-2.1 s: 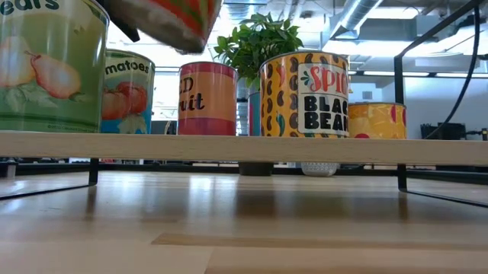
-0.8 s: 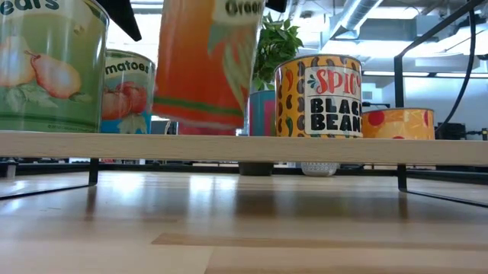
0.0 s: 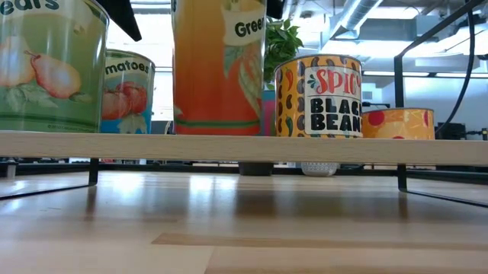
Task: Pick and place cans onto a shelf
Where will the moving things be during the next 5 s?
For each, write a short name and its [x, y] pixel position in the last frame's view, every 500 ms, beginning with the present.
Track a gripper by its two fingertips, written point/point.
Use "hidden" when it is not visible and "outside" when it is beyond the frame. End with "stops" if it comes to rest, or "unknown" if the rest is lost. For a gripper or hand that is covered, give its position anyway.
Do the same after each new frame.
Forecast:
orange green beans can: [219, 59] [214, 67] [210, 66] [206, 65] stops
robot's right gripper: [221, 7]/[224, 16] [210, 11]/[215, 25] [212, 2]/[216, 19] outside/[183, 16] outside/[170, 11] [272, 17]/[276, 27] [270, 25]/[274, 36] [257, 22]/[262, 35] [267, 26]/[272, 37] [265, 23]/[271, 35] [256, 43]/[263, 54]

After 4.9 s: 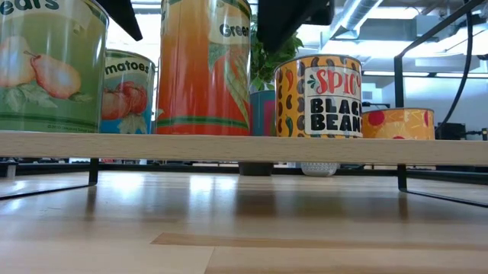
orange green beans can: [204, 65] [195, 64] stops
spicy black beans can: [318, 99] [318, 99] [318, 99] [318, 99] [318, 99] [318, 99] [312, 98] [297, 96] [307, 97] stops
robot's right gripper: [262, 45]/[269, 55] [248, 39]/[256, 51] [258, 45]/[265, 55] [300, 53]/[306, 61] [290, 65]/[297, 72] [297, 75]/[305, 83] [282, 68]/[291, 78] [281, 74]/[291, 84] [281, 65]/[290, 75] [272, 57]/[282, 68] [276, 61]/[286, 71]

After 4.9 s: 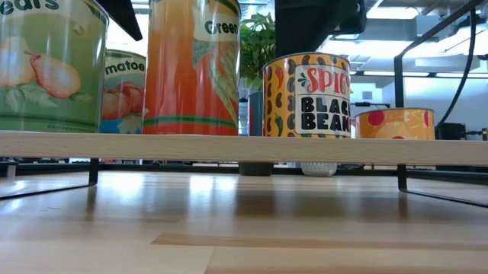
short yellow can with red spots: [395, 127] [395, 127] [395, 127] [395, 127] [395, 127] [395, 127] [395, 127] [392, 128] [390, 128] [386, 130] [378, 132]
robot's left gripper: [145, 39]/[145, 39] [145, 39]/[145, 39] [145, 39]/[145, 39] [145, 40]/[145, 40] [144, 40]/[144, 40] [151, 36]/[151, 36] [152, 36]/[152, 36] [153, 35]/[153, 35] [155, 34]/[155, 34] [158, 33]/[158, 33] [158, 32]/[158, 32]
robot's right gripper: [279, 62]/[289, 72] [275, 64]/[286, 75] [274, 69]/[285, 79] [267, 64]/[279, 75] [281, 41]/[291, 53] [351, 54]/[358, 58] [371, 75]/[376, 80] [422, 92]/[423, 99] [413, 99]/[410, 105] [421, 121]/[417, 127] [391, 126]/[387, 130]

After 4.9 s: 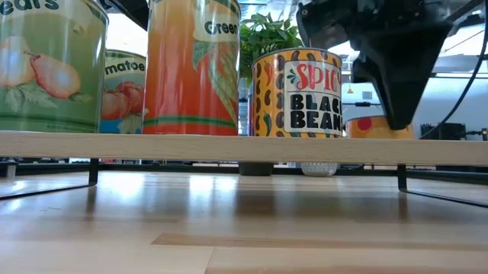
robot's left gripper: [158, 32]/[158, 32] [158, 32]/[158, 32] [159, 32]/[159, 32] outside outside outside outside outside [134, 6]/[134, 6] [138, 49]/[138, 49] [142, 69]/[142, 69]
robot's right gripper: [396, 126]/[391, 129] [385, 104]/[381, 111] [331, 15]/[329, 26] outside outside outside outside outside outside outside outside/[327, 6]

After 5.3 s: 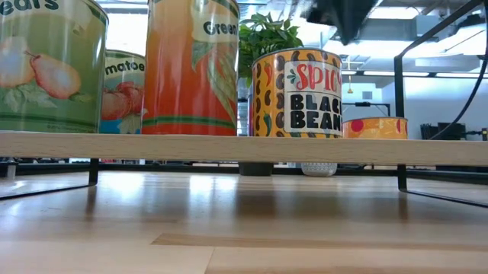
robot's left gripper: [141, 68]/[141, 68] [139, 70]/[139, 70] [137, 72]/[137, 72] [137, 73]/[137, 73] [137, 74]/[137, 74] [138, 76]/[138, 76] [138, 76]/[138, 76] [137, 79]/[137, 79] stops
robot's right gripper: [354, 48]/[346, 54] [366, 79]/[356, 84] [368, 96]/[358, 99] [367, 96]/[358, 99] [376, 98]/[367, 100] [389, 119]/[379, 122] [380, 116]/[369, 120] [382, 127]/[372, 131] [377, 125]/[367, 130] [368, 117]/[359, 121] [359, 64]/[351, 66]

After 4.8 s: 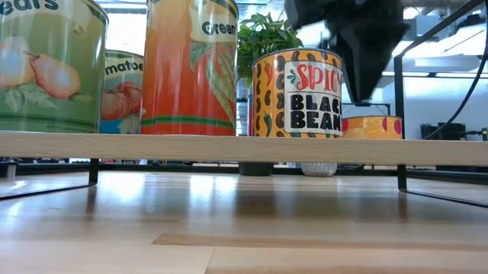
robot's left gripper: [137, 79]/[137, 79] [138, 75]/[138, 75] [141, 74]/[141, 74] [143, 49]/[143, 49] [146, 55]/[146, 55] [146, 56]/[146, 56] [145, 57]/[145, 57] [145, 58]/[145, 58] [143, 71]/[143, 71] stops
robot's right gripper: [364, 99]/[356, 102] [345, 3]/[340, 7] outside outside outside outside outside outside outside outside outside

